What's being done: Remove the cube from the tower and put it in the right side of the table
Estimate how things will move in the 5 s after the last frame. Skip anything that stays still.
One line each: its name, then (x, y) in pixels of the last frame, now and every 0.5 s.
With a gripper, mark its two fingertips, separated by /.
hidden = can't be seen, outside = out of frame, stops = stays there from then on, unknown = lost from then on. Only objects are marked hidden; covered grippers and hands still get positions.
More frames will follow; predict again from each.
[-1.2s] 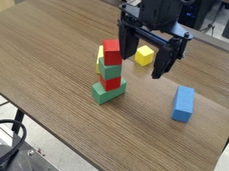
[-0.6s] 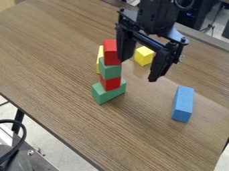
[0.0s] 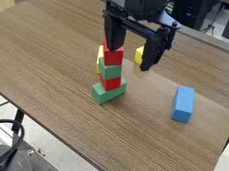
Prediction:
red cube: (113, 52) (113, 52) (113, 52) (113, 52) (113, 52) (112, 52) (109, 52) (115, 51) (125, 49) (139, 83) (152, 116)
black robot gripper: (112, 50)/(144, 69) (110, 46)/(152, 55) (122, 52)/(161, 60) (117, 49)/(156, 57) (103, 44)/(144, 51) (95, 48)/(132, 51) (91, 53)/(125, 55) (101, 54)/(131, 57) (111, 53)/(138, 58) (125, 84)/(150, 93) (139, 116)/(161, 128)

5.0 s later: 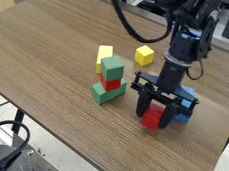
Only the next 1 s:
red cube: (152, 116) (148, 122) (145, 125)
black robot gripper: (139, 116)/(161, 128) (130, 97)/(161, 110) (124, 86)/(160, 99)

